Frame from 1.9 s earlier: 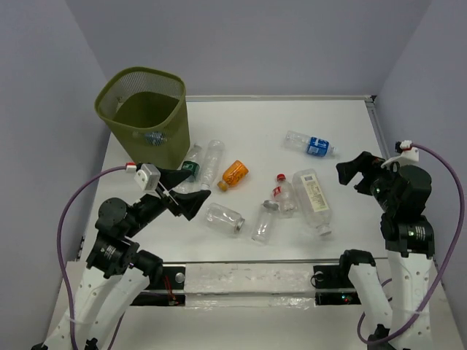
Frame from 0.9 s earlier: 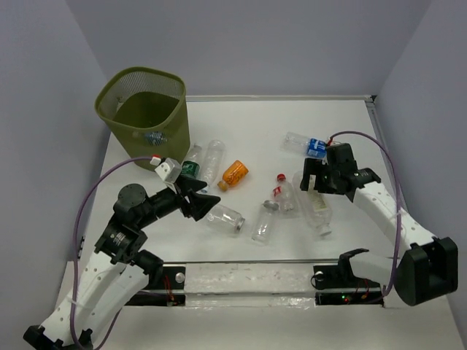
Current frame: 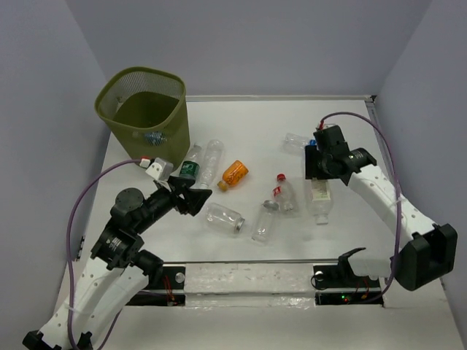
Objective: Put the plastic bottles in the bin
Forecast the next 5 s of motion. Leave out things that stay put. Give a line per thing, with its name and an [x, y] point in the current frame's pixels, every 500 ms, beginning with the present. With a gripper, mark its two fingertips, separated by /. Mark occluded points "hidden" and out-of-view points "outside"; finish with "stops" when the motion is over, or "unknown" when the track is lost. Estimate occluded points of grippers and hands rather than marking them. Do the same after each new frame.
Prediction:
large clear bottle with cream label: [320, 189] [219, 103] [159, 60] [150, 103] [150, 130] [151, 132] [152, 133] [152, 133] hidden hidden [152, 133]
green-label bottle: [190, 168] [190, 168] [190, 168] [190, 168] [190, 168] [190, 168] [190, 169] [192, 158] [181, 105] [146, 67] [148, 103]
blue-label bottle: [309, 145] hidden [311, 145] [311, 146] [311, 146] [311, 147] [310, 148] [310, 147] [310, 145] [300, 137] [231, 89]
robot's left gripper: [195, 180]/[211, 189] [170, 178]/[190, 177] [170, 189]/[189, 182] [169, 191]/[192, 183] [171, 182]/[193, 175] [175, 178]/[196, 174] [175, 182]/[195, 180] [179, 179]/[195, 177] [194, 127]/[211, 127] [135, 92]/[153, 84] [118, 110]/[142, 96]
robot's right gripper: [309, 174]/[326, 174] [216, 91]/[234, 84] [162, 54]/[175, 49] [154, 76]/[172, 68] [200, 101]/[211, 93] [256, 132]/[267, 129] [278, 145]/[297, 134] [296, 149]/[313, 136] [293, 147]/[306, 135] [297, 137]/[306, 130] [234, 86]/[244, 73]

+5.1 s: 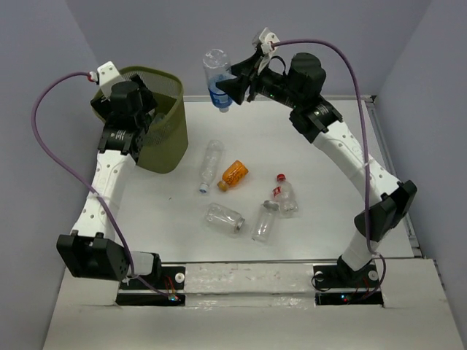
green-label bottle: [148, 109] [145, 109] [150, 108] [137, 113] [125, 119] [125, 119] [125, 119] [125, 119] hidden hidden hidden
blue-label bottle: [218, 79] [158, 63] [148, 120] [151, 122] [155, 124] [155, 124] [155, 124] hidden [155, 124] stops
slim clear bottle with white cap: [211, 166] [211, 166] [211, 166] [211, 166] [211, 166] [211, 151] [212, 134] [188, 105] [143, 91] hidden hidden
orange bottle: [233, 175] [233, 175] [233, 175] [233, 175] [233, 175] [233, 175] [232, 174] [229, 174] [225, 174] [228, 177] [211, 133]
robot's left gripper: [117, 110]/[142, 95] [103, 123]/[128, 107] [153, 150]/[176, 146] [196, 161]/[222, 160] [204, 158]/[227, 157] [201, 152]/[221, 151] [208, 138]/[223, 137] [178, 88]/[195, 83] [114, 72]/[129, 61] [100, 73]/[118, 61] [108, 74]/[133, 58]
robot's right gripper: [218, 81]/[227, 68] [160, 63]/[167, 53] [161, 92]/[178, 79] [256, 148]/[265, 147] [259, 167]/[278, 166] [250, 173]/[267, 172] [234, 169]/[250, 175] [226, 165]/[242, 173] [221, 162]/[235, 168] [222, 164]/[233, 168] [215, 121]/[227, 120]

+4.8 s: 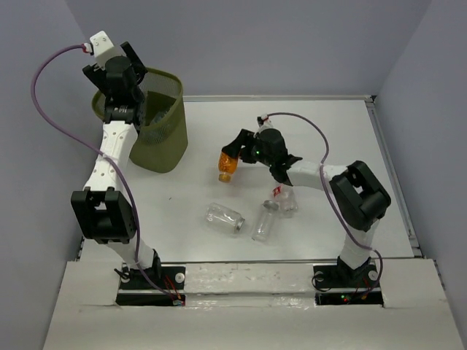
slim clear bottle with white cap: hidden [144, 111] [139, 112] [134, 112] [130, 115] [129, 115] [129, 115] [129, 115] [129, 115] hidden hidden
orange bottle: [228, 163] [187, 90] [166, 101] [149, 113] stops
wide clear jar with silver lid: [225, 218] [225, 218] [225, 218] [225, 218] [225, 218] [225, 218] [223, 218] [216, 216] [200, 136] [177, 104] [157, 100]
red-cap bottle with red label: [285, 195] [285, 195] [285, 195] [285, 195] [285, 195] [285, 195] [285, 195] [284, 195] [289, 179] [272, 158] [234, 130]
robot's left gripper: [104, 73]/[128, 58] [119, 118]/[143, 105] [157, 170]/[178, 162] [193, 188]/[215, 185] [205, 228]/[227, 222] [211, 227]/[231, 216] [212, 221]/[232, 210] [210, 217]/[228, 209] [210, 154]/[229, 148] [130, 77]/[150, 63] [125, 89]/[150, 75]
robot's right gripper: [222, 150]/[234, 152] [185, 71]/[198, 65] [154, 79]/[172, 68] [166, 90]/[185, 77] [258, 169]/[279, 165] [279, 186]/[300, 187] [276, 194]/[295, 194] [278, 196]/[291, 196] [284, 182]/[297, 182] [282, 167]/[294, 166] [232, 137]/[242, 132]

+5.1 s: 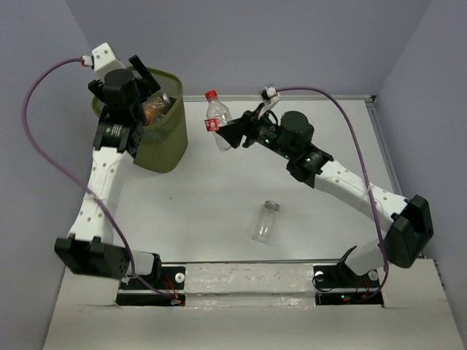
red-cap bottle with red label: [219, 122] [150, 76] [146, 103] [146, 106] [146, 108] [146, 108] hidden hidden [147, 107] stops
slim clear jar with silver lid: [266, 221] [266, 221] [266, 221] [266, 221] [266, 221] [265, 206] [197, 88] [159, 82] [162, 85] stops
robot's left gripper: [118, 89]/[144, 74] [105, 119]/[131, 104] [129, 118]/[155, 108] [219, 137]/[243, 140] [255, 201]/[277, 211] [256, 209]/[274, 219] [192, 79]/[218, 75] [137, 81]/[162, 69] [124, 75]/[151, 60] [132, 117]/[161, 113] [140, 140]/[168, 141]
robot's right gripper: [217, 127]/[227, 121] [149, 80]/[159, 74] [148, 96]/[168, 84] [254, 107]/[265, 105] [298, 162]/[316, 166] [298, 167]/[317, 172] [288, 172]/[305, 175] [280, 176]/[297, 176] [279, 176]/[296, 175] [287, 160]/[306, 157] [289, 142]/[308, 135]

